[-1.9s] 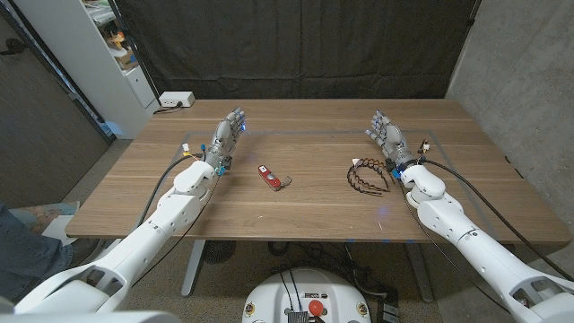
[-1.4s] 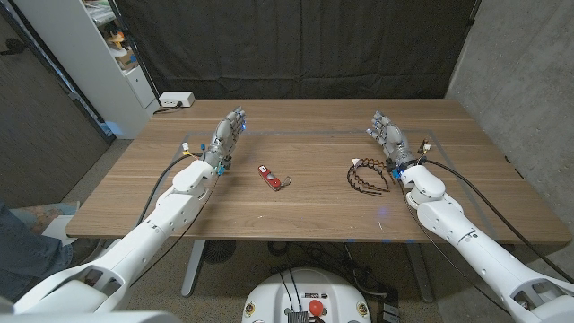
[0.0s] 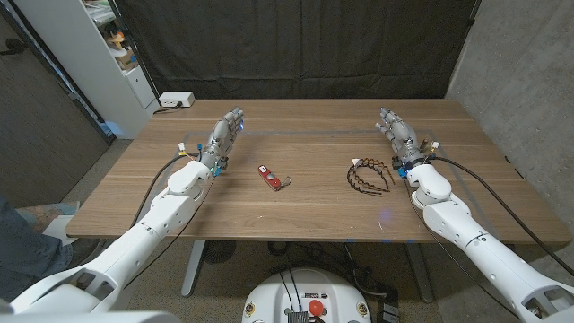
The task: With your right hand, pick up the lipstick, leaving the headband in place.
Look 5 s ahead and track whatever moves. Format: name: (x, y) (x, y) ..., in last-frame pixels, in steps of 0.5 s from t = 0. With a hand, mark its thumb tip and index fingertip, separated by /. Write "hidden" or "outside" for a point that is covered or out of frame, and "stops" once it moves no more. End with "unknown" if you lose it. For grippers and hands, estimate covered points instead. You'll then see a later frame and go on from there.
right robot hand: (384, 116)/(383, 108) (386, 113)/(385, 105) (389, 111)/(387, 103) (392, 107)/(389, 100) (396, 103)/(394, 96) (402, 101)/(399, 93) (406, 100)/(404, 92) (411, 99)/(407, 92) (415, 99)/(412, 92) (420, 99)/(417, 92) (426, 101)/(423, 93)

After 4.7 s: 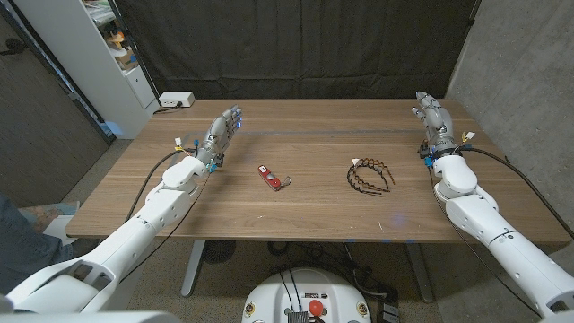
right robot hand: (422, 100)/(419, 92) (429, 101)/(426, 93) (435, 104)/(431, 96) (437, 106)/(434, 98) (439, 107)/(437, 100) (441, 109)/(439, 103) (442, 109)/(444, 106) (440, 111)/(451, 109) (437, 113)/(453, 110) (432, 116)/(454, 110) (427, 121)/(456, 111)

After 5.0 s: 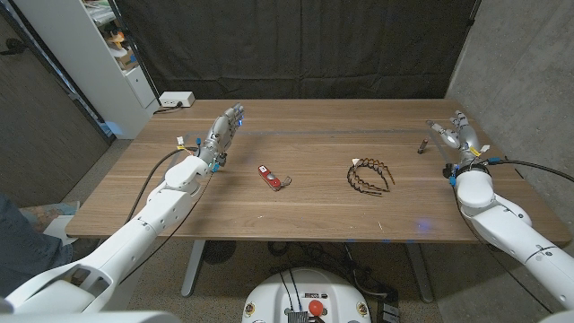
right robot hand: (427, 121)/(456, 111) (423, 127)/(451, 117) (423, 130)/(450, 119) (423, 133)/(449, 123) (422, 135)/(446, 126) (420, 136)/(441, 127) (419, 136)/(438, 127) (418, 138)/(434, 130) (418, 140)/(432, 133) (418, 142)/(430, 135) (418, 144)/(428, 138)

